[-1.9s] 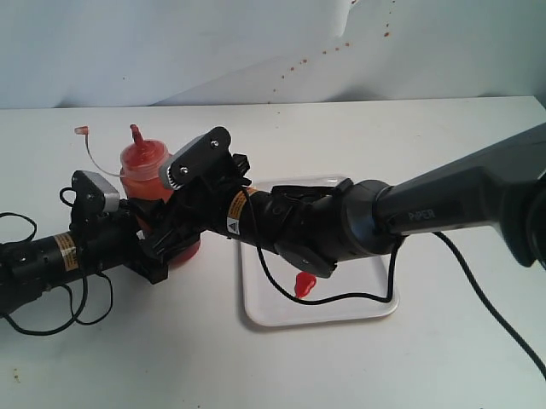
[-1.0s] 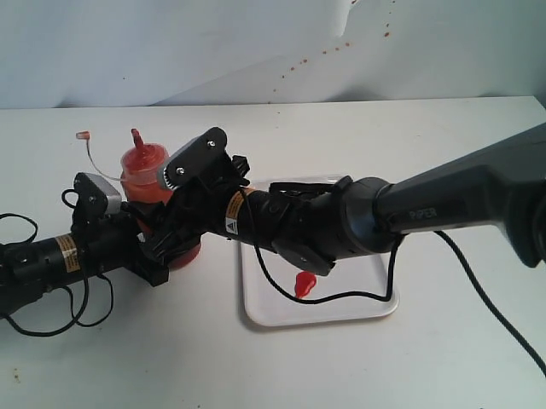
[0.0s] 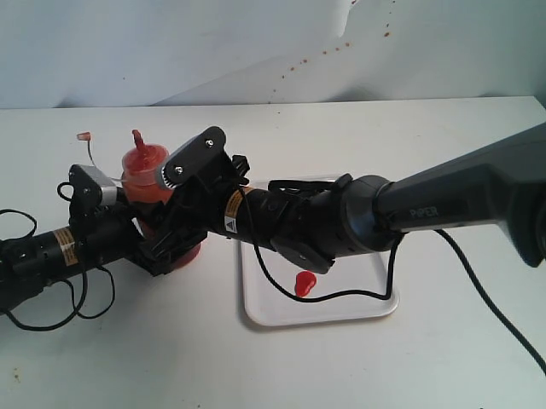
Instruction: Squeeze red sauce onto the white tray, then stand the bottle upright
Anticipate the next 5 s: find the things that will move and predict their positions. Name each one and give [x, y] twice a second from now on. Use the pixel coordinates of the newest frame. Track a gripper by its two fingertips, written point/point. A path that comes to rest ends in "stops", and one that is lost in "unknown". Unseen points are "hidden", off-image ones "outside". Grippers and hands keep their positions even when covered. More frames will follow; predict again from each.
robot's left gripper: [170, 196]/[208, 228] [176, 215]/[207, 261] [95, 215]/[140, 258] [43, 181]/[95, 209] [16, 170]/[68, 201] [16, 170]/[68, 201] [19, 171]/[70, 203] stops
robot's right gripper: [136, 212]/[174, 179] [142, 202]/[183, 175] [142, 202]/[183, 176] [143, 202]/[184, 176] [143, 223]/[199, 183] [149, 241]/[205, 193] [137, 267]/[193, 210] [184, 265]/[229, 216] [245, 241]/[254, 227] [372, 130]/[372, 130] [524, 57]/[524, 57]

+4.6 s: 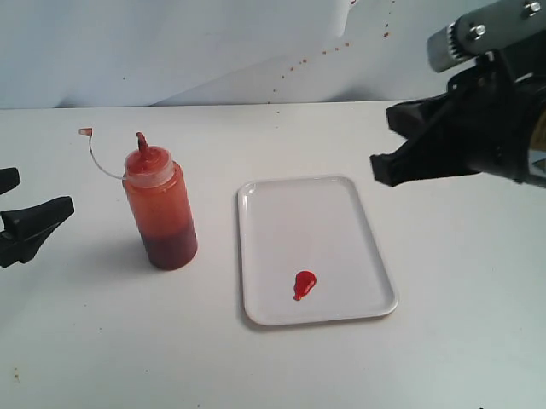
robot's left gripper: [19, 173]/[69, 201] [20, 175]/[68, 199] [15, 156]/[62, 184] outside outside/[6, 105] outside outside outside outside outside outside
robot's right gripper: [397, 111]/[398, 111] outside outside outside stops

